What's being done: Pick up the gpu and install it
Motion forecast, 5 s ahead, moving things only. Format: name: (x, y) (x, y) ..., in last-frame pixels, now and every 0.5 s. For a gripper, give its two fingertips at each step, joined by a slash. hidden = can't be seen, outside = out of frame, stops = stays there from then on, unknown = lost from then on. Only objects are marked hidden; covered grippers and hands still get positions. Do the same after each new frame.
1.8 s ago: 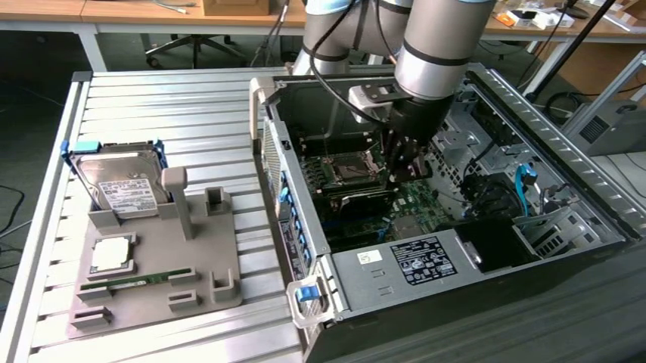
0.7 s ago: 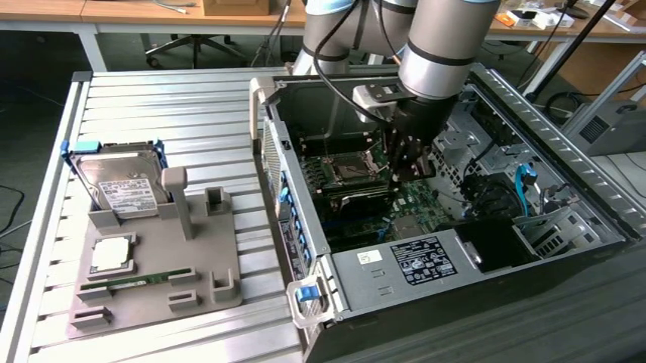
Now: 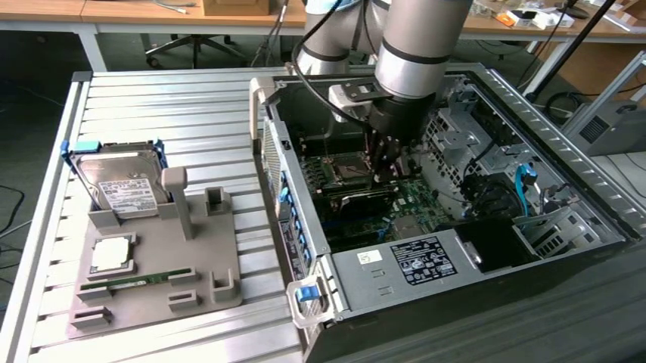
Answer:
gripper: (373, 184)/(373, 184) (359, 186)/(359, 187) (343, 190)/(343, 191) (340, 192)/(340, 192) (339, 192)/(339, 192) (337, 194)/(337, 194) (335, 196)/(335, 196) (333, 197)/(333, 197) (336, 188)/(336, 189) (309, 181)/(309, 181) (306, 181)/(307, 181)

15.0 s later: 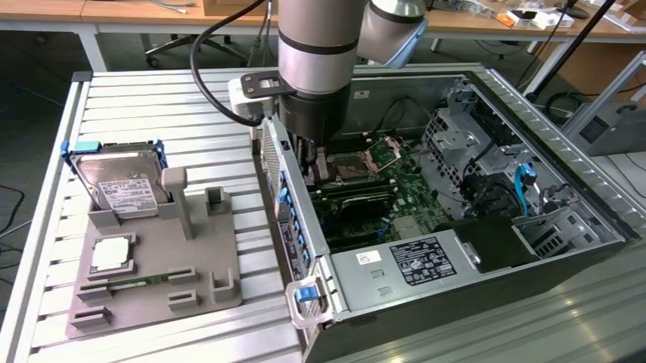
gripper: (305, 187)/(305, 187) (304, 187)/(304, 188) (303, 187)/(303, 188) (305, 187)/(306, 188) (308, 187)/(308, 187) (310, 187)/(310, 187) (314, 186)/(314, 187) (317, 186)/(317, 186) (320, 187)/(320, 187) (323, 187)/(323, 187) (326, 189)/(326, 189)

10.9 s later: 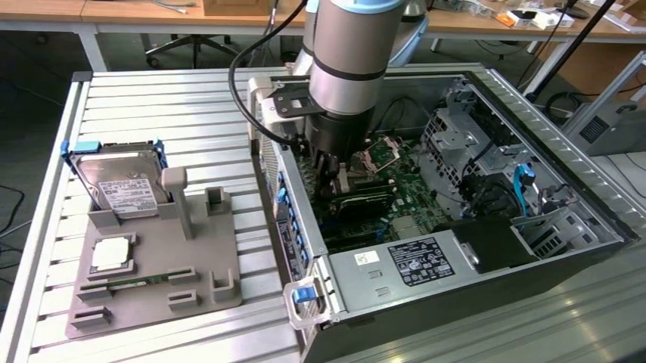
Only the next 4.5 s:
gripper: (322, 197)/(322, 198) (321, 198)/(321, 198) (321, 199)/(321, 199) (320, 199)/(321, 199) (320, 199)/(320, 200) (320, 200)/(320, 200) (318, 200)/(318, 201) (318, 200)/(318, 200) (322, 193)/(323, 193) (339, 191)/(339, 191)

